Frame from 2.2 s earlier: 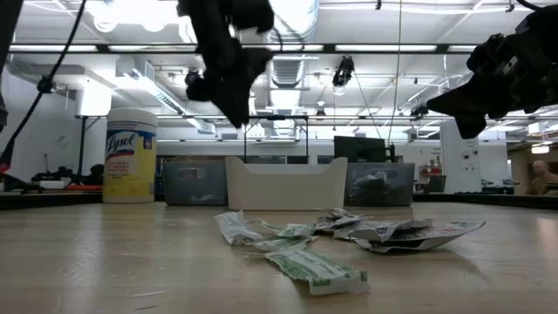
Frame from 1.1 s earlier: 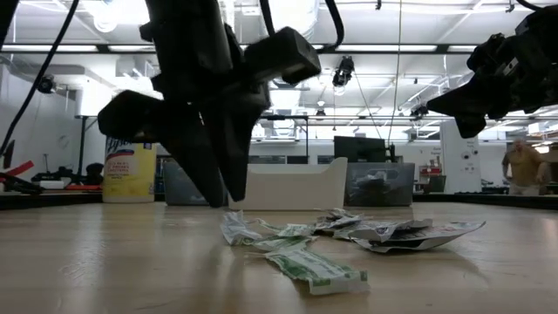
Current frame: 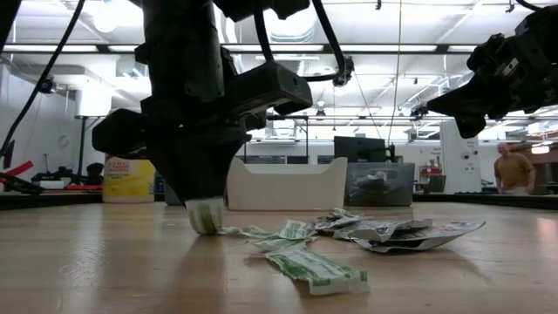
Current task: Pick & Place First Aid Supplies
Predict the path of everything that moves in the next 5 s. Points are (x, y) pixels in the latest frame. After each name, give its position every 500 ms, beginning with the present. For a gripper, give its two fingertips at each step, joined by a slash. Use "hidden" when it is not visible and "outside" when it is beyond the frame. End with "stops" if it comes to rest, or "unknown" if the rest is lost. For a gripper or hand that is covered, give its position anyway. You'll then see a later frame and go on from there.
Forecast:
crumpled white-green bandage packet: (205, 216) (167, 227) (167, 227) (167, 227) (167, 228) (200, 166) (242, 90) (225, 125) (212, 166) hidden hidden
thin white-green bandage packet: (247, 232) (208, 224) (208, 224) (208, 223) (208, 223) (194, 225) (176, 228) stops
robot's left gripper: (198, 241)/(199, 241) (158, 185)/(158, 185) (188, 173)/(193, 172) (156, 196)/(171, 197) (151, 247)/(164, 248) (142, 221)/(142, 221) (243, 74)/(243, 74) (228, 117)/(228, 117) (216, 166)/(217, 166) (223, 149)/(230, 148) (220, 101)/(223, 93)

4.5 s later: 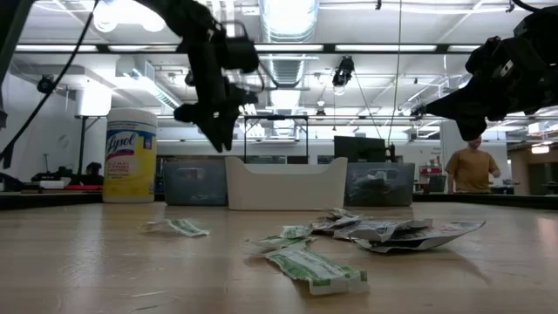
thin white-green bandage packet: (176, 228) (173, 228) (169, 228) (166, 229) (177, 228) (188, 227) (199, 226) (199, 226) (209, 225) (211, 225) (197, 222)
robot's left gripper: (223, 149)/(230, 148) (220, 101)/(223, 93) (180, 187)/(189, 184) (169, 230)/(177, 233) (171, 232)/(171, 232) (238, 98)/(238, 98) (230, 118)/(233, 116) (222, 188)/(234, 184) (215, 246)/(228, 245) (210, 267)/(210, 267) (201, 226)/(201, 226)

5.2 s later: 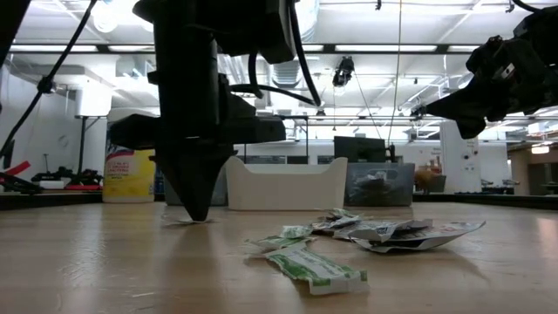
thin white-green bandage packet: (189, 220) (190, 222) (190, 222) (190, 220) (187, 212) (207, 127) (207, 128) (212, 166) hidden hidden hidden
robot's left gripper: (200, 226)/(201, 226) (201, 213)/(209, 213) (214, 202)/(226, 201) (205, 218)/(220, 217) (195, 235)/(197, 236) (218, 124)/(218, 124) (214, 121)/(214, 121) (218, 173)/(222, 173) (258, 128)/(265, 125) (329, 85)/(337, 79) (367, 131)/(374, 128)

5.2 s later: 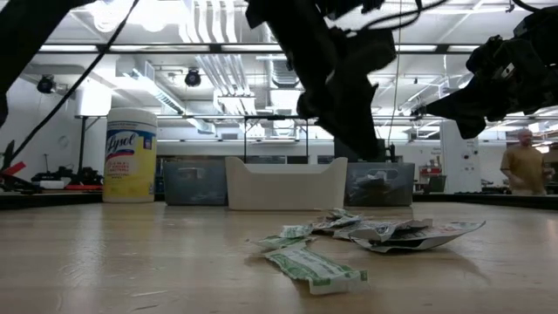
robot's left gripper: (367, 151)/(373, 150) (357, 177)/(361, 177) (356, 216)/(359, 219) (358, 213)/(358, 213) (274, 99)/(274, 99) (231, 150)/(231, 150) (220, 174)/(220, 175) (232, 145)/(238, 143) (271, 67)/(279, 57) (293, 128)/(312, 115) (290, 196)/(312, 188)

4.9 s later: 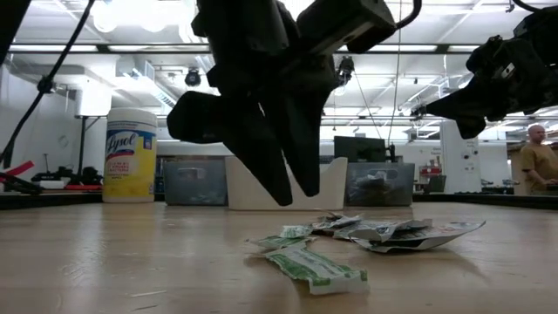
small white-green bandage packet: (296, 231) (296, 231) (285, 231) (237, 231) (211, 230) (210, 227) (200, 224) (195, 229) (195, 229) (198, 225) (202, 200)
green printed bandage packet: (280, 243) (280, 243) (274, 241) (254, 240) (243, 241) stops
robot's left gripper: (290, 194)/(313, 186) (284, 213)/(305, 207) (256, 239)/(273, 236) (215, 217)/(223, 216) (230, 199)/(238, 197) (224, 233)/(233, 232) (204, 250)/(212, 249) (227, 188)/(234, 187) (215, 191)/(233, 189) (207, 236)/(235, 232) (201, 250)/(202, 250)

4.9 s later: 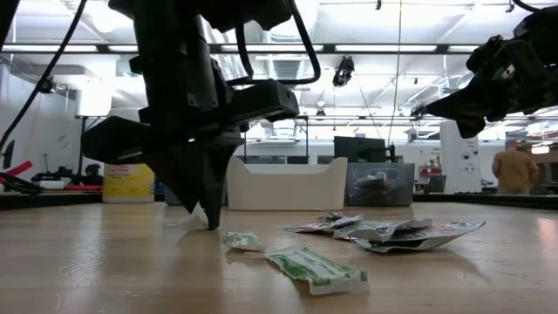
small white-green bandage packet: (196, 218) (227, 126) (207, 109) (197, 172) hidden hidden hidden hidden hidden hidden hidden
green printed bandage packet: (243, 241) (243, 241) (243, 241) (243, 241) (243, 241) (243, 241) (243, 241) (243, 241) (243, 241) (241, 240) (230, 234)
robot's left gripper: (198, 251)/(203, 251) (243, 129)/(243, 129) (217, 106)/(217, 106) (210, 171)/(211, 171) (220, 163)/(226, 162) (264, 110)/(271, 107) (260, 116)/(270, 110) (254, 184)/(264, 179) (247, 195)/(257, 191) (240, 209)/(249, 205) (217, 253)/(227, 253)

